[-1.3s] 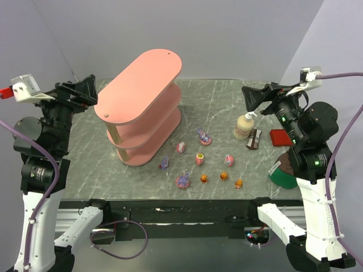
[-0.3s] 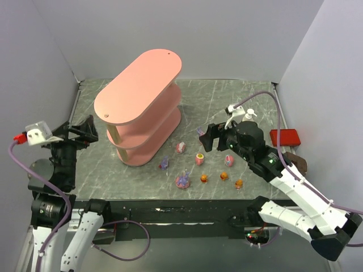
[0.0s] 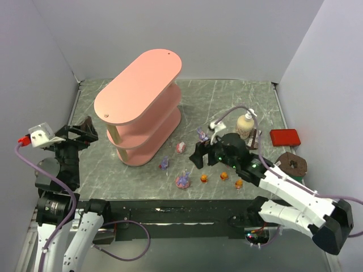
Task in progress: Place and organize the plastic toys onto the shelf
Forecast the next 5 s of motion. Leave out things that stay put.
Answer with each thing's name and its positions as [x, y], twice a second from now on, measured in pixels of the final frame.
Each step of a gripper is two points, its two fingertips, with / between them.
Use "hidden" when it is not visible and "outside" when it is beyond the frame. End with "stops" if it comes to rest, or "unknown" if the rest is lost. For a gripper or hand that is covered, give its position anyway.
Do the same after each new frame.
purple bunny lying on pink donut: [182, 181] [182, 181] [182, 181] [182, 181] [182, 177] [180, 171] [179, 149] [178, 127] [178, 108] [183, 90] [187, 74]
robot's right gripper: [190, 157]/[205, 150] [183, 170]/[198, 166] [183, 178]/[192, 176] [184, 175]/[191, 175] [186, 175]/[186, 175] [184, 162]/[184, 162] [188, 135]/[188, 135] [185, 122]/[185, 122] [185, 104]/[185, 104] [189, 98]/[189, 98] [196, 71]/[196, 71]

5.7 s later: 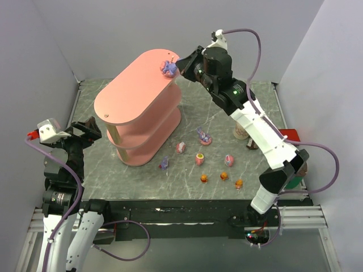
purple bunny lying on pink donut: [169, 68] [165, 69] [164, 70] [162, 65] stops
robot's left gripper: [71, 127]/[92, 117] [71, 127]/[92, 117] [71, 127]/[92, 117] [71, 127]/[91, 117] [71, 127]/[91, 117] [71, 127]/[92, 117] [82, 126]/[102, 121] [110, 130]/[126, 143] [124, 104]/[137, 113] [169, 105]/[187, 113] [185, 130]/[200, 136]
robot's right gripper: [178, 63]/[178, 63] [173, 62]/[173, 62] [172, 63]/[172, 63] [168, 61]/[176, 64] [164, 76]/[179, 77] [192, 95]/[211, 93] [190, 140]/[206, 136] [190, 141]/[206, 138] [197, 135]/[213, 136] [203, 134]/[219, 137] [214, 136]/[229, 142]

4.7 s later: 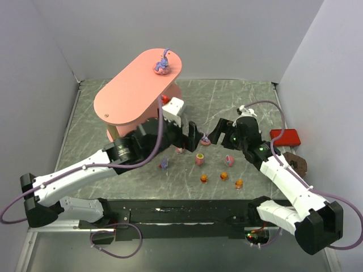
purple bunny sitting on pink donut: [204, 137] hidden [204, 137] [204, 137] [205, 136] [196, 117] [171, 96] [147, 86] stops
robot's left gripper: [181, 123]/[201, 133] [198, 137]/[208, 139] [193, 133]/[205, 132] [195, 129]/[200, 129] [200, 130]/[200, 130] [199, 106]/[199, 106] [159, 83]/[160, 83] [137, 74]/[137, 74] [139, 74]/[139, 74] [136, 72]/[140, 72] [133, 73]/[143, 74]
robot's right gripper: [209, 136]/[225, 140] [216, 136]/[231, 142] [221, 138]/[236, 144] [224, 139]/[239, 145] [225, 139]/[241, 145] [226, 139]/[241, 145] [223, 137]/[239, 143] [221, 136]/[236, 141] stops

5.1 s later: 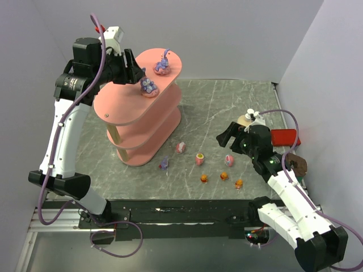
small purple bunny with red flower: [164, 164] [164, 164] [164, 164] [164, 164] [164, 164] [164, 164] [165, 163] [167, 162] [168, 158] [167, 132] [165, 122]
robot's left gripper: [132, 73]/[144, 74] [124, 69]/[142, 71] [80, 95]/[104, 92] [60, 113]/[82, 103] [66, 110]/[88, 100] [67, 109]/[90, 99] [68, 110]/[90, 100] [69, 110]/[91, 100] [69, 110]/[92, 100] [69, 110]/[92, 100] [73, 110]/[95, 100]
robot's right gripper: [218, 137]/[233, 142] [214, 139]/[229, 142] [182, 160]/[193, 148] [166, 173]/[176, 161] [163, 170]/[172, 159] [160, 167]/[170, 156] [159, 165]/[168, 156] [161, 163]/[166, 159] [161, 161]/[167, 156] [159, 135]/[166, 131] [158, 128]/[165, 124]

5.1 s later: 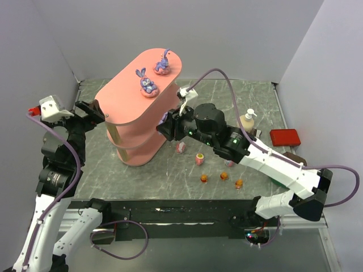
small purple bunny with red flower: [164, 121] [150, 107] [139, 103] hidden [128, 103] stops
robot's right gripper: [157, 127]/[164, 123] [138, 110]/[146, 106] [131, 107]/[139, 102] [123, 110]/[131, 104] [121, 109]/[128, 103] [123, 110]/[131, 104] [122, 110]/[130, 104] [122, 109]/[130, 103] [120, 114]/[132, 104] [119, 117]/[135, 103] [133, 121]/[148, 108]

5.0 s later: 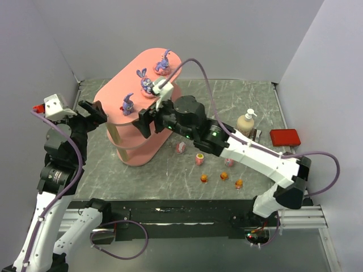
robot's left gripper: [76, 111]/[98, 101] [73, 111]/[96, 102] [76, 129]/[97, 120] [83, 147]/[101, 140] [89, 147]/[108, 140] stops
robot's right gripper: [133, 121]/[148, 108] [162, 124]/[180, 113] [199, 151]/[216, 147] [197, 162]/[214, 159] [193, 162]/[210, 160] [197, 159]/[208, 159] [204, 163]/[204, 163] [200, 164]/[200, 164] [196, 163]/[199, 163] [194, 164]/[205, 164] [193, 158]/[200, 157]

